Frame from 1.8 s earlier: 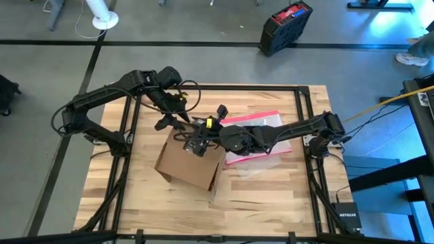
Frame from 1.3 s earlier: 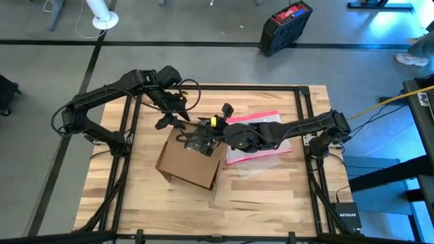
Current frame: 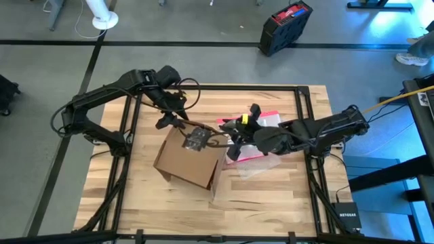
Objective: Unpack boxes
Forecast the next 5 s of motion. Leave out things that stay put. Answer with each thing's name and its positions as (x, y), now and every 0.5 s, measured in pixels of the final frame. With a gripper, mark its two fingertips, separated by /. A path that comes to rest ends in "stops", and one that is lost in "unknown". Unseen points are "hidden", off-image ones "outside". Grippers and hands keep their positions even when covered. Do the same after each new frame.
brown cardboard box: (191, 159) (189, 157) (189, 157) (189, 157) (188, 156) (183, 152) (182, 152) (182, 152) (182, 151) (183, 145) (188, 141)
robot's left gripper: (187, 121)/(184, 128) (190, 115)/(188, 122) (187, 110)/(186, 116) (178, 102)/(179, 105) (180, 111)/(181, 110) (191, 115)/(190, 114) (191, 107)/(189, 106) (164, 108)/(166, 108) (162, 124)/(165, 126) (177, 119)/(178, 120) (178, 111)/(178, 113)
robot's right gripper: (220, 126)/(222, 122) (219, 130)/(221, 126) (227, 137)/(229, 133) (236, 155)/(237, 152) (224, 157)/(225, 154) (216, 142)/(217, 139) (219, 140)/(220, 137) (221, 144)/(222, 141) (218, 147)/(219, 144) (215, 142)/(216, 139) (222, 124)/(223, 120)

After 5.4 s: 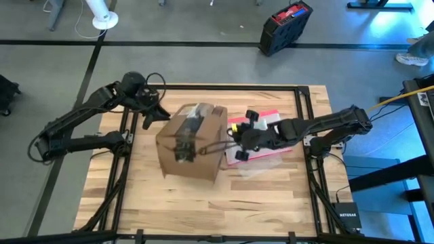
brown cardboard box: (192, 142) (180, 150) (168, 157) (164, 162) (170, 169) (171, 171) (173, 172) (184, 177) (193, 174) (200, 156) (201, 151)
robot's left gripper: (170, 117)/(170, 120) (168, 123)/(168, 126) (164, 118)/(165, 121) (149, 112)/(151, 115) (167, 120)/(168, 123) (175, 112)/(176, 115) (153, 133)/(154, 136) (172, 139)/(172, 142) (191, 132)/(192, 135) (203, 114)/(203, 117) (202, 96)/(202, 102)
robot's right gripper: (230, 133)/(231, 129) (230, 138)/(230, 135) (216, 128)/(217, 125) (216, 129)/(217, 125) (217, 133)/(217, 129) (217, 144)/(217, 140) (217, 144)/(217, 140) (217, 143)/(217, 140) (218, 145)/(217, 142) (216, 144)/(216, 140) (214, 133)/(214, 130)

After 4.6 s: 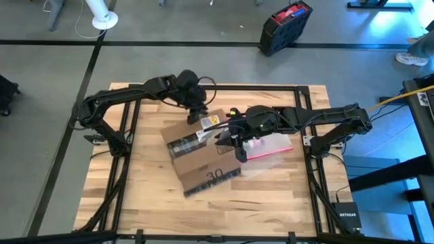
brown cardboard box: (201, 152) (201, 151) (201, 150) (206, 149) (211, 149) (211, 151) (214, 155) stops
robot's left gripper: (207, 109)/(207, 113) (198, 97)/(198, 104) (172, 120)/(172, 126) (165, 131)/(167, 137) (173, 131)/(175, 136) (180, 117)/(182, 123) (184, 123)/(184, 128) stops
robot's right gripper: (215, 143)/(215, 139) (213, 131)/(213, 127) (204, 120)/(204, 117) (208, 121)/(208, 118) (212, 124)/(212, 122) (213, 125)/(213, 123) (211, 121)/(211, 118) (192, 130)/(192, 126) (179, 139)/(179, 135) stops

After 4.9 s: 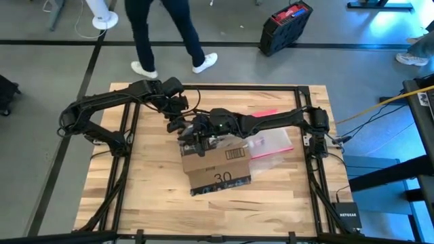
brown cardboard box: (214, 155) (215, 155) (215, 156) (215, 156) (215, 156) (215, 156) (217, 155) (219, 154) (222, 152) (229, 146) (238, 139)
robot's left gripper: (184, 121)/(185, 127) (182, 122)/(183, 128) (182, 122)/(183, 128) (182, 122)/(183, 128) (182, 122)/(183, 128) (182, 122)/(183, 128) (182, 122)/(183, 128) (190, 126)/(189, 133) (191, 128)/(190, 134) (188, 129)/(187, 135) (192, 126)/(191, 132)
robot's right gripper: (178, 138)/(178, 135) (179, 143)/(179, 139) (179, 143)/(179, 140) (180, 143)/(179, 140) (180, 144)/(180, 141) (179, 143)/(179, 139) (182, 145)/(182, 141) (182, 145)/(182, 141) (186, 146)/(186, 142) (192, 143)/(191, 140) (200, 136)/(199, 133)

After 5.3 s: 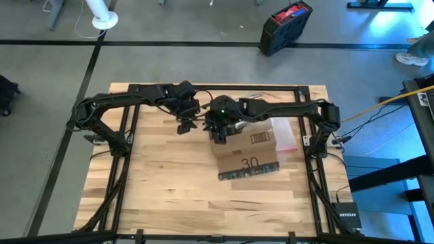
brown cardboard box: (243, 138) (256, 136) (253, 135) (242, 136) (228, 138) (225, 139) (224, 140) (222, 140) stops
clear plastic bags with pink zip strips: (262, 138) (275, 134) (280, 133) stops
robot's left gripper: (197, 121)/(196, 127) (199, 118)/(199, 124) (200, 117)/(200, 124) (189, 112)/(190, 119) (186, 109)/(187, 115) (199, 111)/(198, 119) (208, 119)/(206, 127) (207, 125)/(205, 132) stops
robot's right gripper: (203, 129)/(203, 126) (216, 127)/(215, 124) (221, 125)/(220, 122) (206, 121)/(206, 118) (194, 110)/(194, 107) (208, 106)/(208, 103) (217, 117)/(218, 114) (217, 115)/(218, 112) (217, 118)/(218, 115) (212, 120)/(212, 117) (212, 121)/(213, 118)

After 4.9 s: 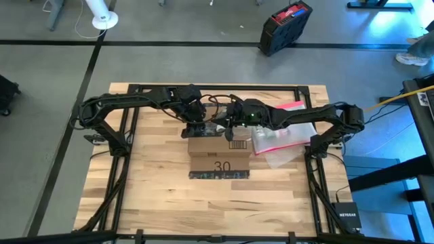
brown cardboard box: (219, 141) (222, 142) (224, 144) (224, 144) (224, 144) (224, 144) (229, 144) (235, 144) (230, 144) (217, 144) (198, 144)
clear plastic bags with pink zip strips: (283, 133) (283, 133) (285, 132) (286, 132) (286, 131) (286, 131) (289, 131) (294, 129) stops
robot's left gripper: (204, 125)/(202, 132) (200, 128)/(198, 135) (201, 135)/(199, 142) (202, 134)/(200, 141) (202, 134)/(200, 141) (202, 134)/(200, 141) (201, 133)/(199, 140) (201, 132)/(200, 139) (193, 126)/(192, 134) (179, 116)/(179, 125) (182, 129)/(181, 136)
robot's right gripper: (211, 120)/(212, 117) (213, 123)/(214, 120) (213, 124)/(214, 121) (215, 128)/(216, 125) (214, 125)/(215, 122) (216, 127)/(217, 124) (224, 128)/(224, 125) (231, 129)/(232, 126) (223, 127)/(223, 124) (212, 125)/(213, 122) (190, 121)/(191, 118)

